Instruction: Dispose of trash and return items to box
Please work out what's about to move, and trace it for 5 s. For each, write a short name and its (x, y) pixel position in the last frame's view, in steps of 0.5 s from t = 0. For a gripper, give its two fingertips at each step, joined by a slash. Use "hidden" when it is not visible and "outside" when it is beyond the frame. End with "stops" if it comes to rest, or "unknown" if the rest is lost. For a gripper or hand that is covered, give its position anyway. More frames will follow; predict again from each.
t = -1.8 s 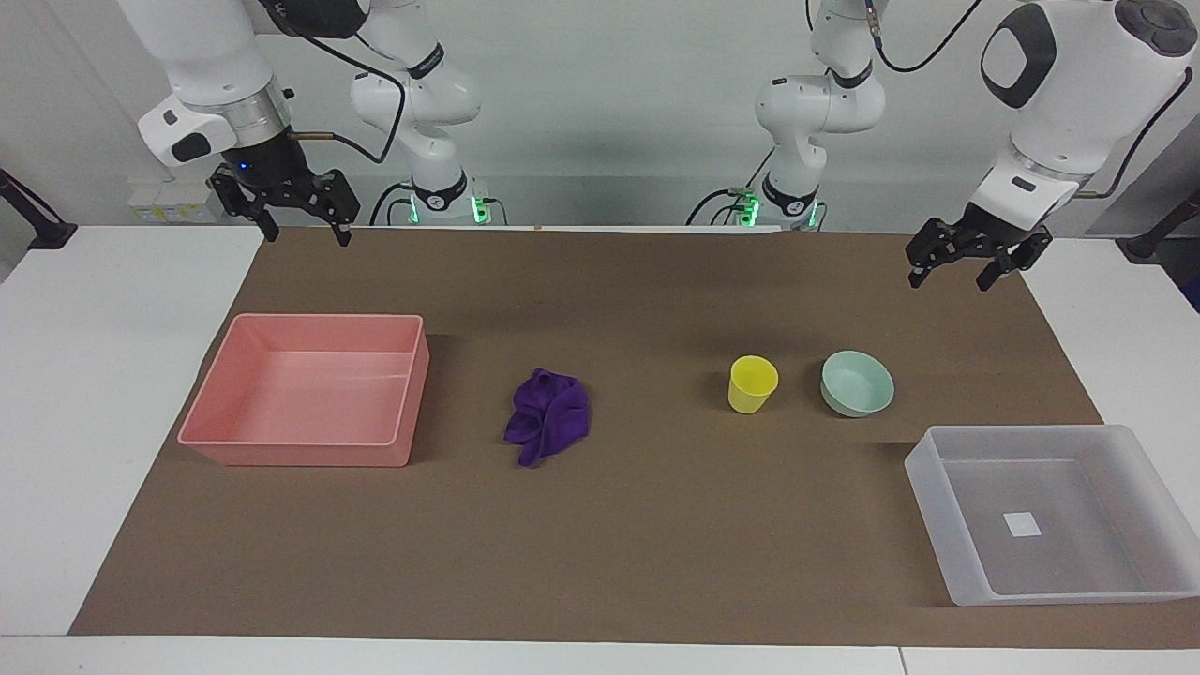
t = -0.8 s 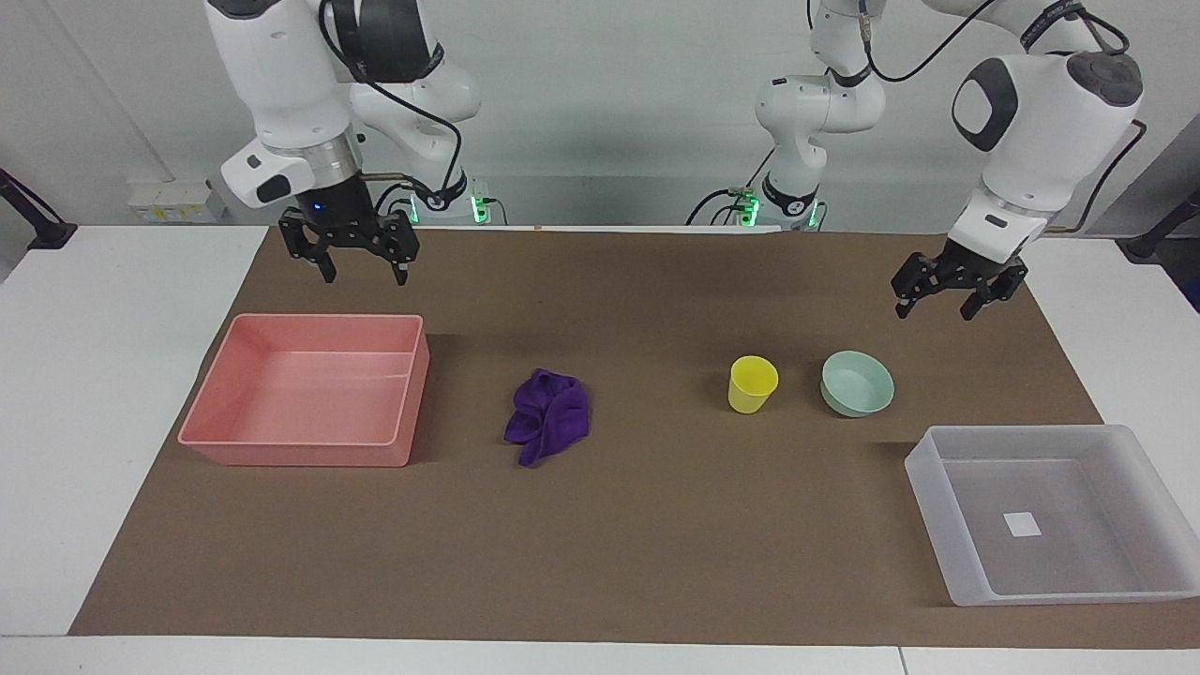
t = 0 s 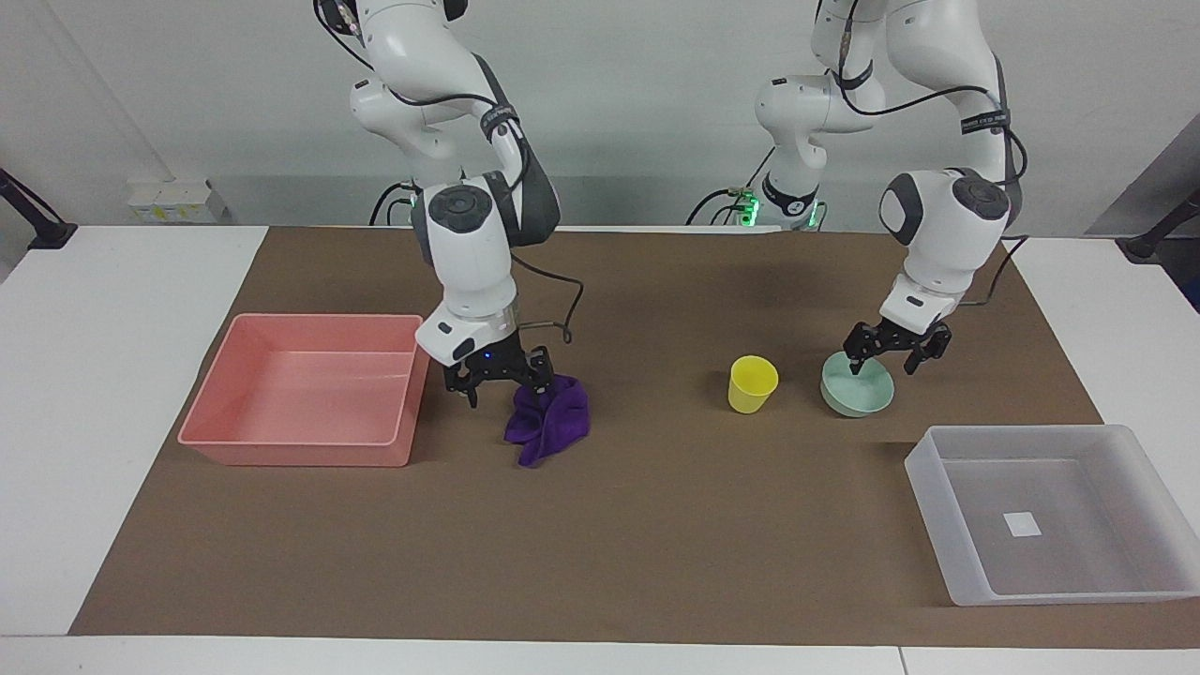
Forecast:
purple cloth: (547, 416) (547, 416) (545, 419) (530, 411) (483, 382) (381, 364) (311, 373) (328, 393) (340, 398) stops
mint green bowl: (857, 384) (857, 384) (856, 378) (902, 374) (978, 405) (1032, 461) (1034, 501) (1017, 508) stops
robot's left gripper: (857, 373)/(907, 373) (858, 384)/(892, 382) (880, 382)/(882, 382) (937, 363)/(939, 363) (1021, 398)/(1023, 397) (1077, 461)/(1079, 461) (1071, 493)/(1073, 493) (1050, 500)/(1054, 499) (1039, 487)/(1091, 478) (919, 408)/(978, 407) (803, 391)/(858, 393)
robot's right gripper: (477, 403)/(534, 401) (512, 421)/(564, 415) (527, 419)/(559, 416) (537, 403)/(543, 403) (492, 368)/(498, 368) (379, 349)/(385, 349) (304, 360)/(310, 360) (333, 385)/(338, 385) (315, 388)/(355, 389) (314, 348)/(373, 353) (278, 288)/(343, 296)

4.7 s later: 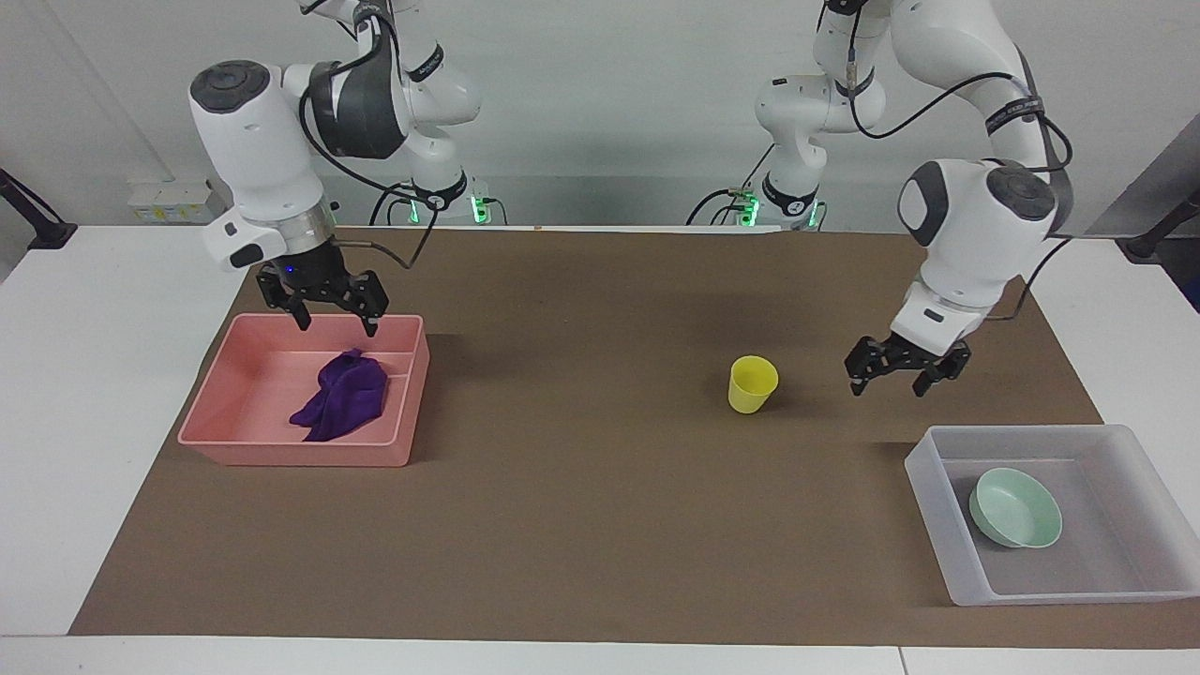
yellow cup: (752, 384) (752, 384) (752, 384) (779, 389) (911, 414) (1012, 450) (1032, 475) (1020, 488) stops
robot's left gripper: (862, 393)/(919, 393) (773, 384)/(826, 389) (759, 389)/(778, 389) (789, 393)/(791, 393) (942, 409)/(944, 409) (1058, 440)/(1060, 440) (1057, 478)/(1059, 478) (1039, 485)/(1053, 483) (1022, 456)/(1083, 455) (930, 367)/(995, 372) (927, 291)/(998, 295)
robot's right gripper: (309, 326)/(371, 332) (267, 263)/(332, 272) (261, 239)/(328, 246) stops

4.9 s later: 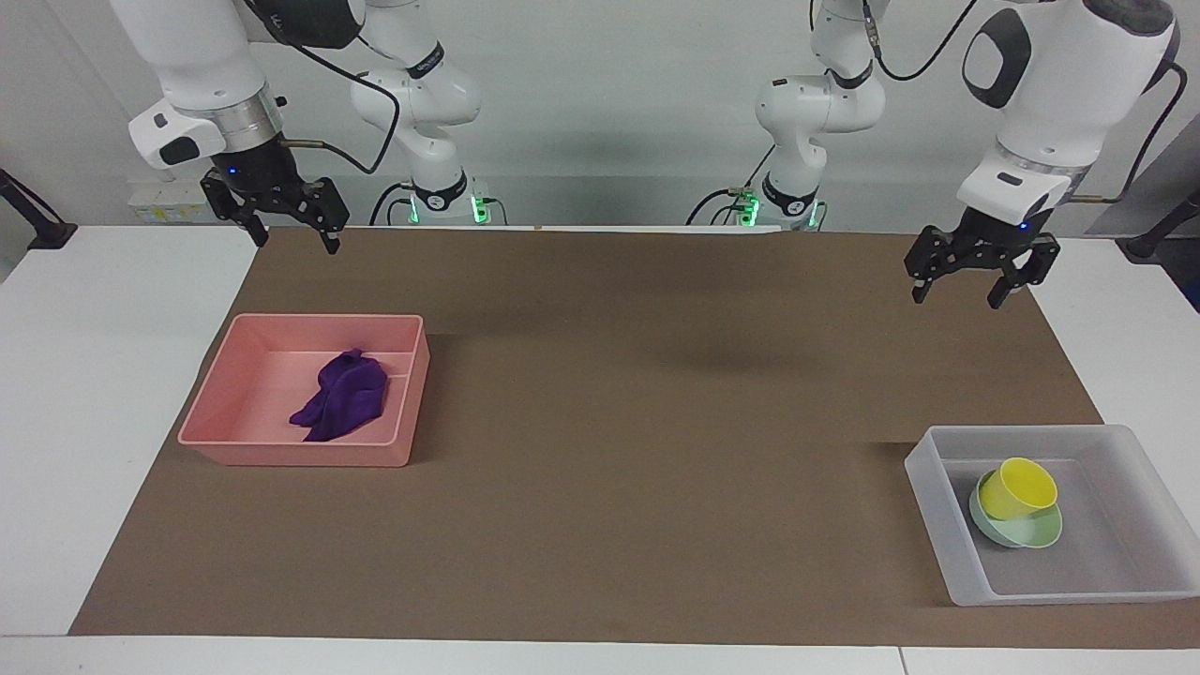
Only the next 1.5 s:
robot's left gripper: (922, 299)/(992, 303) (924, 266)/(993, 269) stops

